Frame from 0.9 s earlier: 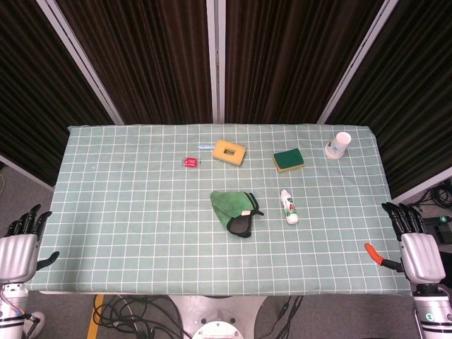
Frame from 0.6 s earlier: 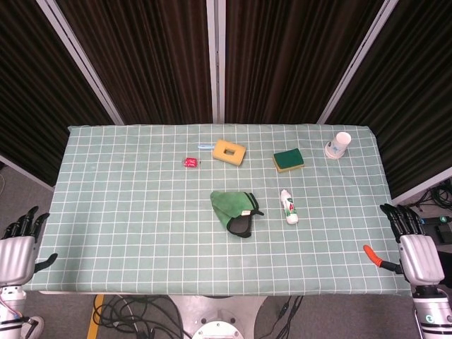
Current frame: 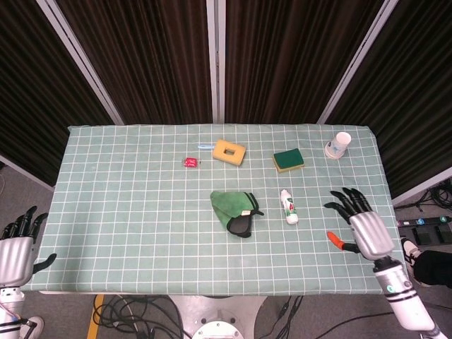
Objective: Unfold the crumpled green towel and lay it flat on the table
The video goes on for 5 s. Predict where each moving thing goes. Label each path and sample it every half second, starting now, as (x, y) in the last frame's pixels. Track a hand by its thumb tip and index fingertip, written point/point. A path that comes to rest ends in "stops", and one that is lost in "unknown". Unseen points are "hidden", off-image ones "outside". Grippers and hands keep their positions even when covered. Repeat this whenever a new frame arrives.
green towel: (234, 210) (234, 210) (234, 210) (234, 209) (238, 202) (234, 195) (219, 199) (204, 198) (188, 189) stops
left robot hand: (56, 254)/(47, 213) (55, 254)/(46, 213) (55, 254)/(47, 213) (61, 249)/(54, 208) (85, 231)/(77, 191) (120, 208)/(113, 174) (140, 201)/(134, 177) (156, 199)/(150, 181) (167, 205)/(163, 185) (167, 214)/(165, 189) (167, 215)/(166, 195)
right robot hand: (328, 232)/(324, 206) (267, 221)/(261, 197) (248, 216)/(242, 194) (244, 205)/(241, 195) (240, 183)/(237, 177) (226, 167)/(221, 161) (200, 169)/(195, 164) (179, 166)/(173, 162) (172, 160)/(167, 150) (170, 160)/(165, 147) (174, 161)/(167, 149)

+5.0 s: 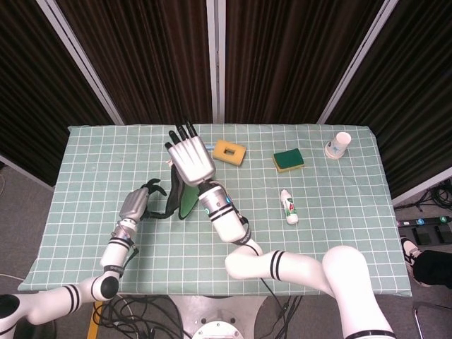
green towel: (186, 189) (188, 193) (192, 196) (192, 178) (184, 171) (183, 185) (188, 204) (190, 215) (191, 223) stops
left robot hand: (167, 215)/(166, 195) (160, 211)/(160, 204) (155, 200)/(149, 198) (143, 175)/(138, 173) (134, 171)/(129, 169) (134, 196)/(130, 194) (142, 228)/(138, 224) (146, 248)/(153, 219) (156, 251)/(156, 213) (127, 239)/(121, 198) (92, 234)/(81, 192)
right robot hand: (174, 161)/(167, 149) (182, 173)/(176, 161) (197, 181)/(193, 172) (218, 172)/(215, 164) (215, 171)/(212, 162) (217, 194)/(212, 186) (222, 224)/(215, 215) (227, 241)/(218, 232) (237, 256)/(214, 232) (274, 239)/(258, 211) (324, 229)/(321, 199)

